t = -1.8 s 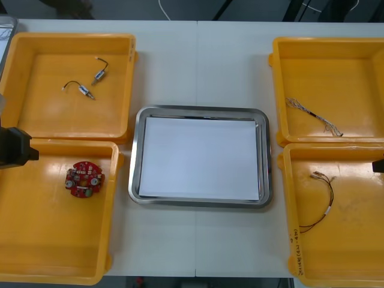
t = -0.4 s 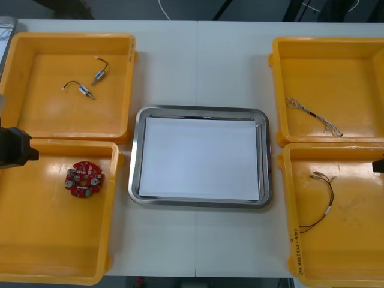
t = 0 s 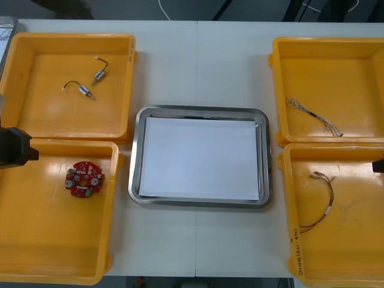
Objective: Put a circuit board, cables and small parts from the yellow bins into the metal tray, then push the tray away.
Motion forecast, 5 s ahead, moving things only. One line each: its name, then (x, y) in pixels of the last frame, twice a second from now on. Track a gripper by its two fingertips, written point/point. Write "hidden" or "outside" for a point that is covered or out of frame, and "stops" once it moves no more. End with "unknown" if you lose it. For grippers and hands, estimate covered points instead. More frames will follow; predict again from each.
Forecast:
robot's left gripper: (35, 157)/(12, 161) (35, 157)/(12, 161) (35, 157)/(12, 161) (35, 157)/(12, 161) (35, 157)/(12, 161) (36, 158)/(13, 162) (38, 174)/(15, 179) (52, 186)/(30, 189) (68, 183)/(48, 185) (79, 186)/(61, 186) (81, 187)/(62, 188)
robot's right gripper: (373, 168)/outside (373, 168)/outside (373, 168)/outside (373, 168)/outside (373, 168)/outside (373, 168)/outside (362, 168)/outside (348, 187)/(371, 194) (334, 197)/(355, 208) (331, 202)/(351, 213) (324, 202)/(342, 213)

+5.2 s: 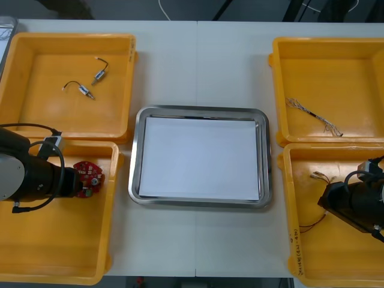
red round circuit board: (85, 179) (86, 179) (82, 185) (94, 177) (107, 169) (119, 161) (142, 168) (164, 175) stops
red, black and yellow cable: (322, 203) (322, 203) (322, 203) (329, 201) (337, 198) (344, 196) (360, 188) (377, 179) (380, 166) stops
robot's left gripper: (80, 187)/(62, 188) (77, 186)/(70, 186) (72, 191)/(66, 191) (50, 186)/(44, 187) (61, 164)/(54, 164) (108, 164)/(102, 162) (135, 182)/(129, 180) (155, 179)/(149, 177) (158, 180)/(148, 177) (162, 180)/(143, 176) (141, 158)/(120, 156)
robot's right gripper: (320, 204)/(338, 215) (315, 206)/(332, 218) (313, 208)/(331, 219) (322, 214)/(322, 214) (333, 216)/(334, 217) (353, 203)/(354, 203) (382, 187)/(383, 187) outside outside outside outside

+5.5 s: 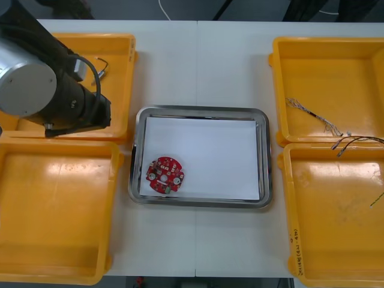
red, black and yellow cable: (379, 169) (379, 170) (375, 169) (342, 164) (310, 158) (282, 158) (254, 160) (236, 165) (234, 169) (230, 167) (230, 166)
small silver solenoid with wire: hidden (82, 89) (82, 89) (82, 89) (82, 89) (82, 90) (83, 90) (74, 89) (75, 84) (87, 78) (97, 82)
robot's left gripper: (107, 124)/(86, 128) (84, 107)/(63, 114) (82, 88)/(63, 97) (86, 80)/(71, 90) (94, 87)/(80, 97) (96, 91)/(82, 101) (91, 94)/(87, 97) (80, 93)/(75, 97) (80, 89)/(74, 92) (95, 80)/(89, 83) (106, 86)/(100, 88)
robot's right gripper: outside outside outside (374, 153)/(374, 152) (319, 149)/(319, 148) (273, 144)/(274, 143) (256, 150)/(256, 150) (240, 156)/(240, 155) (232, 161)/(232, 160) (228, 167)/(229, 151) (238, 169)/(240, 149)

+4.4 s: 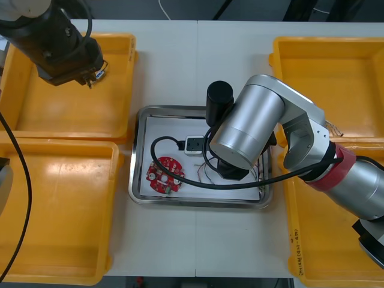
small silver solenoid with wire: (85, 77) (97, 82) (99, 83) (112, 91) (139, 110) hidden hidden hidden hidden hidden (163, 133)
robot's left gripper: (92, 81)/(86, 83) (105, 85)/(99, 88) (108, 87)/(101, 89) (119, 93)/(113, 95) (148, 115)/(142, 116) (167, 130)/(160, 130) (169, 132)/(163, 133) (169, 138)/(162, 138) (175, 137)/(156, 137) (161, 122)/(141, 124) (126, 104)/(105, 106)
robot's right gripper: (228, 164)/(229, 154) (233, 170)/(235, 151) (239, 137)/(245, 117) (276, 105)/(286, 83) (335, 92)/(351, 72) (375, 84)/outside outside (371, 99)/outside (347, 107)/(361, 97) (336, 102)/(349, 90) (327, 111)/(339, 100)

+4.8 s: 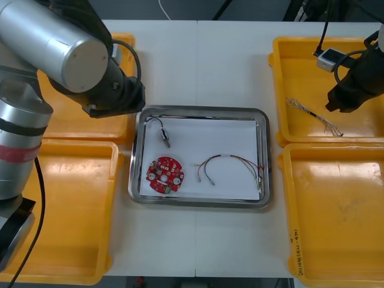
small silver solenoid with wire: hidden hidden hidden (100, 73) (100, 73) (100, 73) (100, 73) hidden hidden hidden (85, 72)
twisted white and blue cable: (314, 116) (314, 116) (314, 116) (314, 116) (314, 116) (314, 116) (314, 115) (322, 113) (333, 97) (337, 79) (323, 76)
robot's left gripper: (140, 110)/(120, 114) (113, 99)/(93, 96) (114, 82)/(96, 77) (111, 76)/(94, 71) (109, 76)/(94, 71) (106, 74)/(91, 70) (107, 72)/(92, 67) (109, 77)/(95, 72) (106, 75)/(101, 73) (103, 79)/(98, 77) (94, 73)/(89, 70)
robot's right gripper: (328, 109)/(341, 97) (324, 110)/(336, 98) (315, 117)/(327, 107) (310, 124)/(322, 113) (309, 125)/(320, 114) (309, 125)/(320, 114) (314, 120)/(314, 120) (322, 118)/(323, 118) (340, 105)/(340, 105) (346, 75)/(347, 75) (336, 73)/(336, 73)

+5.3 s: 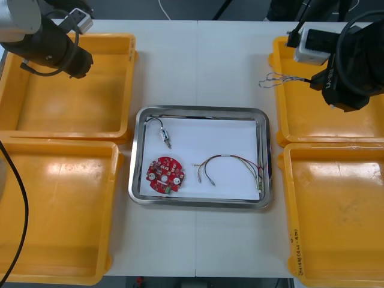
small silver solenoid with wire: (79, 68) (77, 73) (76, 77) (91, 83) (97, 87) (97, 87) (97, 87) (98, 87) (100, 88) (115, 94) (149, 109)
twisted white and blue cable: (303, 85) (268, 122) (238, 128) (234, 144) (224, 140) stops
robot's left gripper: (88, 70)/(83, 67) (87, 75)/(83, 71) (86, 80)/(80, 77) (99, 85)/(93, 83) (106, 87)/(100, 85) (106, 88)/(99, 85) (106, 88)/(99, 85) (106, 88)/(99, 85) (107, 88)/(100, 85) (116, 91)/(109, 89) (157, 104)/(150, 104)
robot's right gripper: (313, 85)/(313, 85) (275, 118)/(275, 118) (245, 127)/(245, 127) (240, 143)/(240, 142) (228, 138)/(228, 137) (227, 138)/(227, 137) (227, 145)/(230, 127) (235, 144)/(237, 124) (232, 113)/(242, 94) (264, 117)/(281, 104) (314, 129)/(334, 122)

